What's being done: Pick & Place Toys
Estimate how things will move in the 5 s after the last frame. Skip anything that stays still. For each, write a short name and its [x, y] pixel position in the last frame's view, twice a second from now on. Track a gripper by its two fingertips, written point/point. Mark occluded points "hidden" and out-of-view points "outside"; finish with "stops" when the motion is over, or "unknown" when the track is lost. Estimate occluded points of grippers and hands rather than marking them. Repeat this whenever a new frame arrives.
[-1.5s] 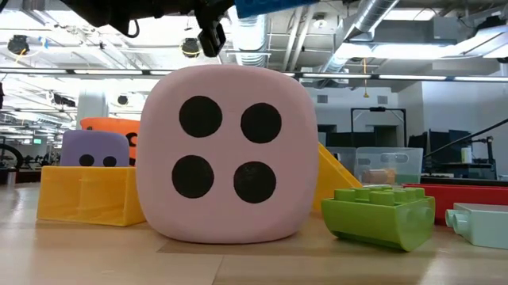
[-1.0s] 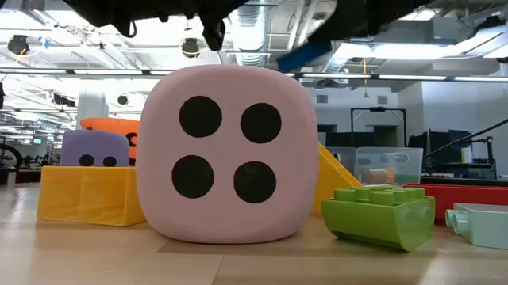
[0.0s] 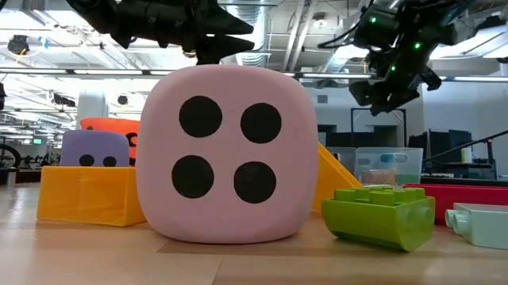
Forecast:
blue toy brick: [387, 165] [386, 170] [386, 175] [386, 177] [386, 177] [386, 177] [386, 177] [386, 177] [386, 177] hidden hidden
lime green curved brick: [379, 217] [379, 217] [379, 217] [379, 217] [379, 217] [379, 217] [379, 217] [379, 217] [379, 217] [393, 206] [401, 202]
large pink foam die: [227, 154] [227, 154] [227, 154] [227, 154] [227, 154] [227, 154] [227, 154] [227, 154] [192, 152] [158, 150] [152, 150]
robot's left gripper: [255, 45]/[254, 32] [255, 45]/[254, 32] [248, 28]/[242, 14] [242, 12]/outside [243, 14]/outside [243, 16]/outside [243, 16]/outside [243, 16]/outside [241, 20]/outside [236, 28]/outside [238, 24]/outside
robot's right gripper: [374, 112]/[385, 109] [347, 104]/[367, 101] [355, 43]/[362, 65] [390, 57]/[353, 105] [460, 58]/[350, 84] [415, 124]/[332, 121] [419, 155]/[336, 141] [432, 135]/[337, 132] [464, 223]/[302, 172] outside/[284, 206] [417, 275]/[294, 225]

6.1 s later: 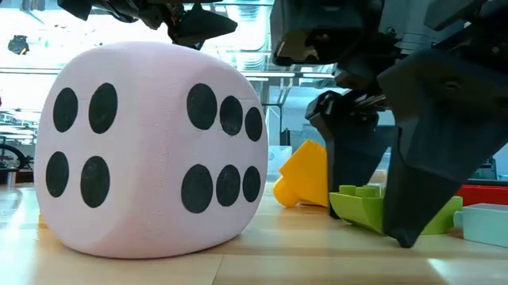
lime green curved brick: [395, 210] [391, 207] [399, 65] hidden [411, 96] [411, 153] hidden hidden hidden hidden hidden
long red toy brick: [465, 203] [472, 202] [477, 199] stops
robot's left gripper: [237, 25]/outside [237, 25]/outside [241, 32]/[235, 5] [252, 8]/outside [256, 28]/[256, 9] [254, 48]/[257, 33] [254, 50]/[257, 36] [247, 68]/[249, 54] [246, 70]/[247, 55] [251, 57]/[253, 40] [256, 42]/[259, 25]
robot's right gripper: [424, 274]/[360, 240] [419, 262]/[377, 242] [392, 107]/[374, 108] outside [393, 81]/[403, 86] [395, 92]/[413, 95] [377, 103]/[393, 106] [421, 104]/[425, 116] outside outside outside

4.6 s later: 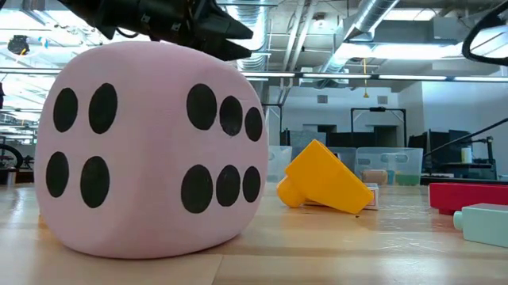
lime green curved brick: hidden hidden hidden hidden hidden hidden hidden [400, 109] [391, 145] [388, 167] [388, 172]
robot's left gripper: [252, 53]/[254, 37] [256, 43]/[259, 27] [257, 39]/[260, 23] [257, 38]/[260, 22] [257, 38]/[260, 22] [257, 37]/[261, 21] [254, 54]/[258, 40] [227, 106]/[230, 96] [205, 129]/[207, 119] [212, 120]/[215, 106] [228, 88]/[229, 68]
robot's right gripper: outside outside outside outside outside outside [411, 87]/[425, 91] [384, 110]/[396, 107] [366, 124]/[395, 113] [358, 141]/[381, 134] [415, 121]/[419, 144]

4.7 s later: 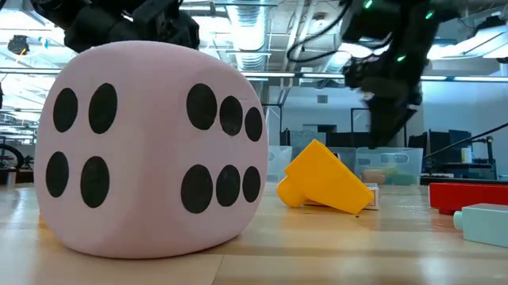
robot's left gripper: [221, 104]/[223, 87] [230, 84]/[231, 63] [244, 45]/[242, 21] [246, 41]/[245, 17] [246, 42]/[245, 18] stops
robot's right gripper: [371, 147]/[382, 143] [411, 84]/[418, 127] [456, 136]/[476, 171] [486, 177]/[503, 195] [460, 145]/[479, 179] [457, 136]/[474, 167] [465, 143]/[479, 170] [446, 145]/[464, 170] [424, 132]/[446, 164] [432, 143]/[453, 169] [470, 204]/[486, 205]

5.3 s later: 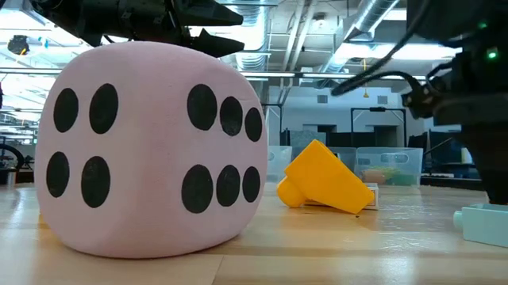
long red toy brick: hidden hidden hidden hidden hidden hidden hidden hidden hidden [502, 155] [416, 98]
robot's left gripper: [245, 45]/[244, 22] [245, 45]/[244, 22] [245, 45]/[244, 22] [245, 45]/[244, 22] [245, 45]/[244, 22] [242, 53]/[240, 30] [242, 53]/[240, 30] [242, 53]/[240, 30] [241, 56]/[239, 33] stops
robot's right gripper: [501, 202]/outside [497, 192]/outside [475, 110]/[452, 121] outside/[498, 137] outside outside outside outside outside outside [359, 58]/[369, 56]

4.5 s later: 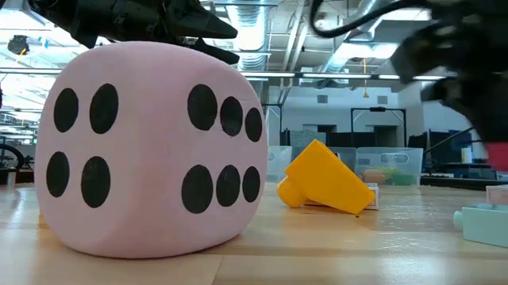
large pink foam die: [152, 150] [152, 150] [152, 150] [152, 150] [152, 150] [152, 150] [152, 150] [152, 150] [156, 149] [169, 148] [181, 148]
long red toy brick: [502, 155] [416, 98] [379, 96] [376, 134] [373, 171] stops
yellow toy block with round stud: [325, 177] [325, 177] [325, 177] [325, 177] [325, 177] [325, 177] [325, 177] [325, 177] [326, 175] [328, 171] [330, 166]
robot's left gripper: [240, 58]/[239, 35] [240, 58]/[239, 35] [239, 60]/[238, 37] [238, 63]/[237, 40] [240, 60]/[238, 39] [242, 48]/[237, 31] [272, 108]/[268, 99] [290, 129]/[280, 121] [311, 140]/[302, 136] [329, 152]/[322, 149] [327, 155]/[323, 154]
robot's right gripper: outside [359, 58]/[369, 56] [384, 96]/[395, 91] [356, 114]/[377, 103] [337, 130]/[358, 119] [326, 27]/[349, 57] [337, 44]/[366, 68] [332, 62]/[363, 81] [327, 62]/[359, 82] [324, 59]/[356, 80] [323, 57]/[356, 80]

